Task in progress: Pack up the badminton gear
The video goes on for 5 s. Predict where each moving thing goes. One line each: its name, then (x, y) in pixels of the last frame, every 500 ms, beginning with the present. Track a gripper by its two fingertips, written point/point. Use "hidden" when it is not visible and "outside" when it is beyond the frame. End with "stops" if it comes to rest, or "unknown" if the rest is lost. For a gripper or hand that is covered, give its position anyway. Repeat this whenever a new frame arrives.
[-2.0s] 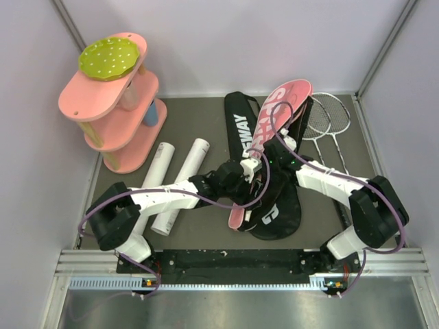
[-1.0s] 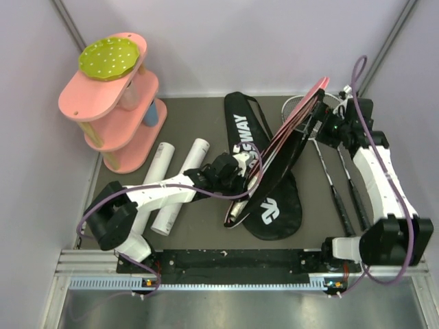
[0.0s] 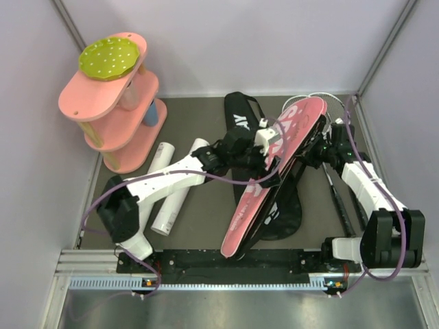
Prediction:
pink racket bag: (276, 170) (274, 171) (265, 171) (261, 173) (260, 174) (258, 175) (257, 175) (256, 179) (250, 184) stops
robot's left gripper: (267, 168)/(281, 182) (275, 174)/(281, 181) (263, 175)/(263, 175) (258, 177)/(258, 177) (258, 177)/(258, 177) (255, 177)/(255, 177) (253, 179)/(253, 179) (257, 185)/(257, 185) (254, 184)/(254, 184) (254, 181)/(254, 181) (255, 180)/(255, 180)
robot's right gripper: (292, 155)/(292, 155) (293, 157)/(293, 157) (313, 109)/(325, 117) (316, 126)/(324, 132) (311, 139)/(315, 143) (316, 139)/(316, 139) (315, 136)/(315, 136) (304, 131)/(305, 132) (304, 121)/(311, 127) (321, 131)/(324, 137) (319, 127)/(318, 131)

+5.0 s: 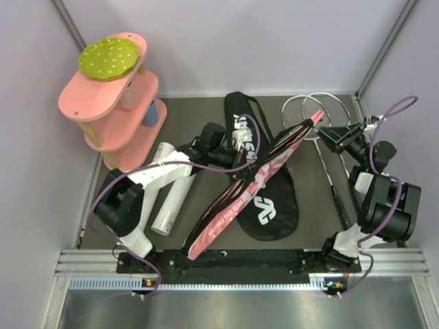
robot's right gripper: (319, 127)/(318, 131) (313, 127)/(313, 129) (313, 128)/(313, 129) (313, 127)/(313, 127) (311, 126)/(311, 126) (294, 132)/(294, 132) (260, 174)/(260, 174) (285, 145)/(294, 146) (287, 145)/(293, 144) (287, 152)/(294, 151) (286, 151)/(290, 150)

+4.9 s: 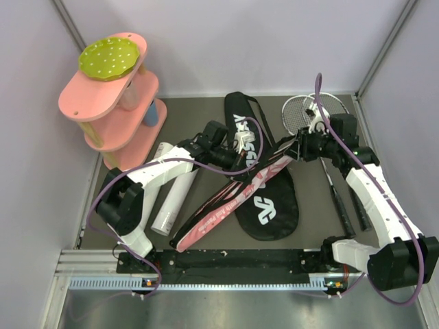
pink racket bag: (244, 187) (244, 187) (244, 187) (245, 187) (245, 187) (246, 186) (248, 186) (251, 185) (251, 185) (252, 184) (256, 177)
robot's left gripper: (251, 182)/(251, 182) (251, 182)/(251, 182) (251, 182)/(251, 182) (252, 181)/(252, 181) (253, 181)/(253, 181) (253, 180)/(253, 180) (253, 181)/(255, 183) (248, 168)/(253, 173) (278, 147)/(284, 151) (288, 151)/(288, 151) (288, 140)/(288, 140)
robot's right gripper: (285, 152)/(290, 151) (286, 151)/(289, 150) (285, 150)/(288, 150) (285, 149)/(285, 149) (283, 150)/(284, 150) (281, 149)/(281, 149) (263, 171)/(263, 171) (261, 171)/(261, 171) (260, 171)/(260, 171) (260, 171)/(260, 171) (245, 186)/(245, 186)

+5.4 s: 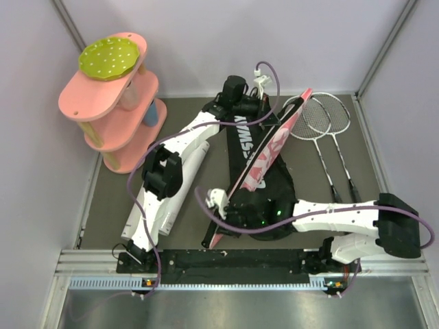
pink racket bag: (261, 163) (261, 164) (239, 164) (213, 163) (218, 159) (223, 155) (231, 154) (237, 158) stops
black racket bag: (261, 173) (261, 173) (261, 173) (260, 173) (256, 172) (252, 171) (264, 167) (277, 165) (286, 163) (273, 149) (264, 140)
white badminton racket: (318, 149) (318, 149) (318, 149) (318, 149) (318, 149) (318, 149) (318, 149) (318, 149) (322, 149) (338, 147) (348, 145)
robot's left gripper: (279, 122)/(279, 122) (275, 121)/(275, 121) (245, 111)/(245, 111) (219, 102)/(219, 102) (229, 105)/(229, 105) (230, 106)/(231, 106) (235, 114)/(244, 116) (256, 131)/(261, 139) (231, 118)/(240, 132) (178, 116)/(197, 122) (228, 137)/(244, 137)
robot's right gripper: (215, 232)/(215, 232) (208, 252)/(208, 252) (227, 206)/(237, 193) (283, 172)/(299, 177) (279, 182)/(292, 184) (280, 176)/(280, 176) (278, 152)/(278, 152) (300, 107)/(300, 107) (287, 89)/(287, 89) (246, 103)/(246, 103) (241, 98)/(241, 98)

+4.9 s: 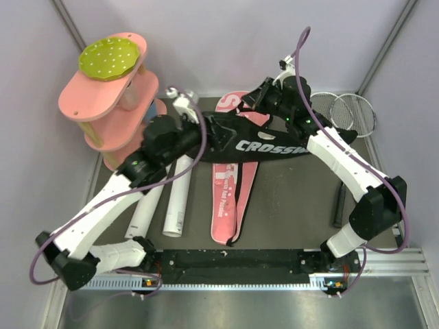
black racket bag: (264, 140) (262, 141) (266, 136) (252, 142) (252, 167) (255, 176) (256, 175) (250, 162) (252, 171) stops
robot's left gripper: (218, 127)/(233, 130) (241, 135)/(258, 131) (253, 130)/(257, 128) (235, 129)/(235, 129) (230, 139)/(230, 139) (234, 142)/(234, 142) (233, 139)/(235, 140) (238, 161)/(244, 163) (247, 159)/(251, 160) (249, 158)/(249, 158) (251, 161)/(251, 161)
robot's right gripper: (242, 98)/(242, 98) (245, 100)/(245, 100) (246, 109)/(246, 109) (248, 135)/(258, 132) (250, 163)/(260, 156) (242, 169)/(250, 161) (245, 166)/(245, 166) (246, 151)/(246, 151) (246, 151)/(246, 151) (251, 150)/(251, 150) (249, 159)/(251, 158)

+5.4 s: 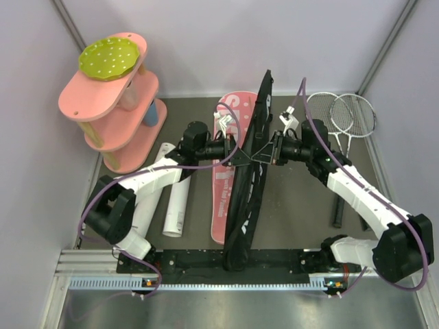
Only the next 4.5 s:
robot's left gripper: (252, 161)/(252, 161) (254, 160)/(254, 160) (254, 158)/(254, 158) (254, 157)/(254, 157) (249, 153)/(249, 153) (249, 155)/(249, 155) (235, 157)/(241, 157) (239, 159)/(245, 162) (230, 158)/(243, 160) (236, 154)/(237, 154)
robot's right gripper: (251, 158)/(252, 158) (248, 157)/(252, 158) (234, 165)/(234, 165) (244, 169)/(252, 167) (244, 182)/(255, 180) (246, 182)/(247, 181) (253, 177)/(253, 177) stops

